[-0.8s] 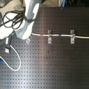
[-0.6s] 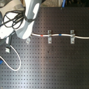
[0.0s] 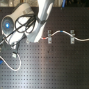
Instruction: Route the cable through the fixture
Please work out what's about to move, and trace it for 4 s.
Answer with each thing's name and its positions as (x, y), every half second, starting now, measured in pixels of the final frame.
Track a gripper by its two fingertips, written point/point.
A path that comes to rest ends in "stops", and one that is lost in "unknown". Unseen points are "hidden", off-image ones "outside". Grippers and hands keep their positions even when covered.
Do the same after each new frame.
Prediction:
robot gripper: (34, 36)/(36, 34) (32, 32)/(33, 31) (30, 34)/(31, 32) (29, 36)/(30, 34) (29, 37)/(30, 35) (30, 37)/(31, 35) (30, 38)/(31, 36) (29, 37)/(31, 35) (27, 34)/(29, 33)

